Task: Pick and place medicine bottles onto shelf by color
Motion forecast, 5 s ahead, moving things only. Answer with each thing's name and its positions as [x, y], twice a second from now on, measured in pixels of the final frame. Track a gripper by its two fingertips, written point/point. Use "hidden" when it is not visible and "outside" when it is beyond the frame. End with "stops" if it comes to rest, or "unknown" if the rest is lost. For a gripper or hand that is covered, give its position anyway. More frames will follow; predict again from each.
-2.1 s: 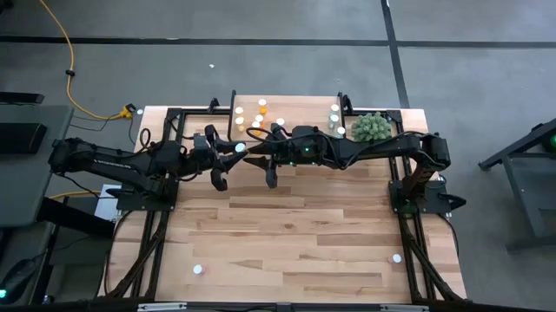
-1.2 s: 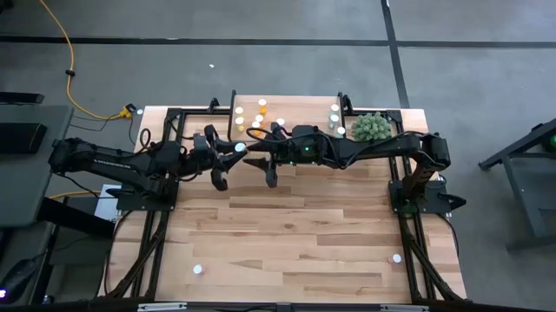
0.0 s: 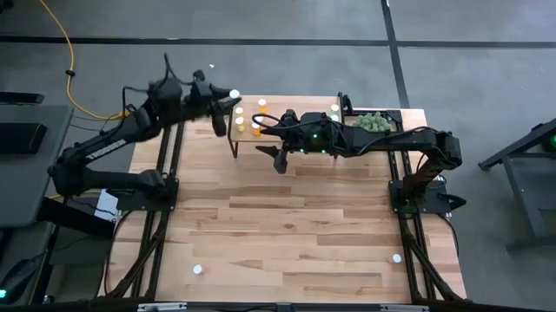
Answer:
yellow bottle with white cap: [236, 98] [235, 87] [238, 91] [238, 96] [239, 99] stops
robot's left gripper: [237, 91]/[240, 97] [237, 81]/[237, 86] [241, 89]/[241, 93] [241, 91]/[241, 96] [241, 95]/[242, 99] [243, 96]/[244, 101] [244, 100]/[245, 104] [244, 99]/[245, 104] [244, 98]/[245, 105] [243, 92]/[245, 101] [236, 71]/[238, 83]

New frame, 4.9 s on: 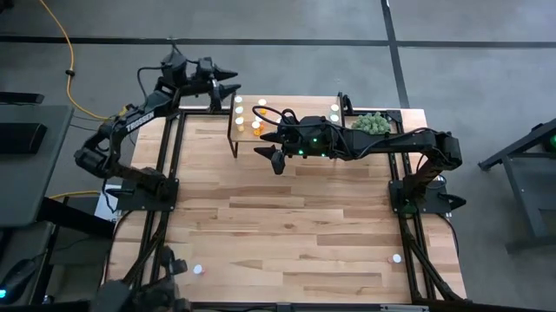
robot's left gripper: [238, 75]/[241, 85] [226, 92]/[223, 107] [220, 117]/[218, 131] [230, 130]/[229, 145] [241, 146]/[241, 163] [245, 142]/[247, 159] [268, 154]/[270, 171] [248, 220]/[245, 235] [205, 263]/[202, 280] [197, 263]/[194, 280] [199, 267]/[196, 283]
robot's right gripper: [255, 149]/[260, 138] [257, 148]/[261, 136] [273, 154]/[276, 140] [292, 166]/[294, 152] [313, 179]/[315, 165] [333, 175]/[334, 165] [335, 173]/[336, 163] [336, 176]/[337, 165] stops

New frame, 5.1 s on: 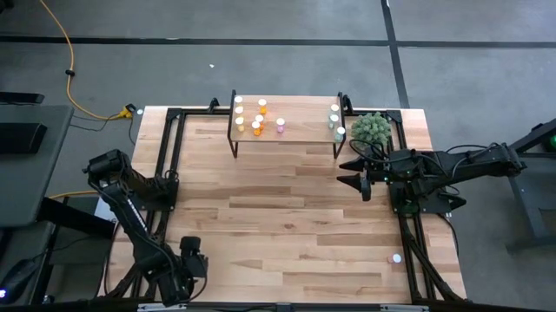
pink bottle with white cap: hidden hidden hidden hidden hidden hidden hidden hidden [205, 257] [226, 201] hidden
robot's left gripper: [200, 266]/[197, 282] [202, 262]/[199, 278] [199, 265]/[197, 278] [201, 265]/[199, 276] [202, 262]/[201, 272] [202, 262]/[200, 272] [200, 265]/[199, 274] [199, 266]/[198, 275] [199, 265]/[198, 273] [225, 210]/[224, 217] [261, 116]/[264, 123]

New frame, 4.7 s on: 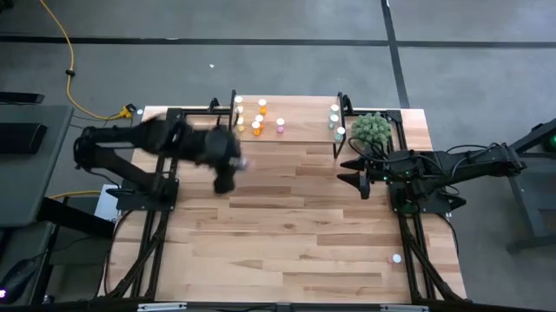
robot's left gripper: [243, 163]/[244, 171] [271, 105]/[274, 111] [275, 109]/[279, 114] [275, 104]/[278, 109] [277, 106]/[280, 111] [277, 109]/[279, 115] [278, 112]/[280, 117] stops
robot's right gripper: [337, 176]/[339, 166] [336, 171]/[340, 162] [336, 166]/[341, 158] [324, 169]/[331, 162] [318, 171]/[324, 165] stops

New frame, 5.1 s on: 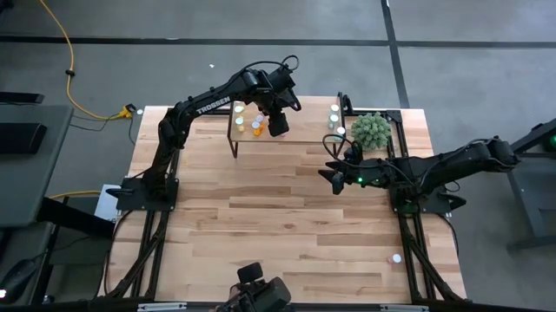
robot's left gripper: [280, 113]/[282, 121] [280, 112]/[283, 121] [280, 110]/[283, 120] [284, 99]/[288, 109] [289, 95]/[292, 104] [270, 111]/[270, 118] [228, 147]/[228, 147] [229, 157]/[229, 157] [230, 159]/[230, 159] [230, 158]/[230, 158] [228, 155]/[228, 155]
robot's right gripper: [318, 171]/[324, 164] [318, 171]/[324, 164] [318, 171]/[324, 164] [318, 170]/[325, 164] [318, 170]/[325, 164] [318, 171]/[324, 164] [317, 172]/[322, 164] [360, 237]/[370, 229] [393, 264]/[403, 253] stops

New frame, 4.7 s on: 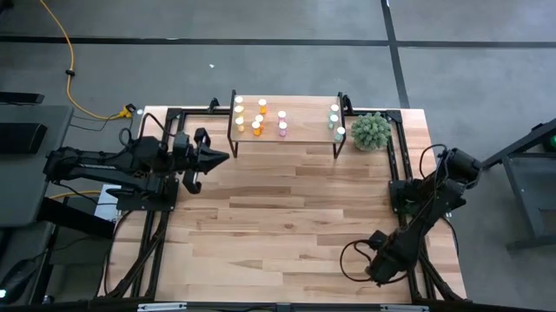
robot's left gripper: [229, 156]/[229, 156] [228, 154]/[228, 154] [228, 154]/[228, 154] [228, 154]/[228, 154] [228, 154]/[228, 154] [228, 153]/[228, 153] [228, 154]/[228, 154] [228, 154]/[228, 154] [250, 163]/[250, 163] [271, 166]/[271, 166] [277, 166]/[277, 166]
robot's right gripper: [394, 266]/[403, 256] [393, 265]/[401, 255] [394, 262]/[399, 256] [396, 265]/[402, 258] [395, 267]/[400, 262] [376, 265]/[380, 260] [317, 189]/[320, 183] [309, 144]/[314, 141] [306, 163]/[308, 159] [285, 179]/[286, 173] [281, 174]/[283, 168]

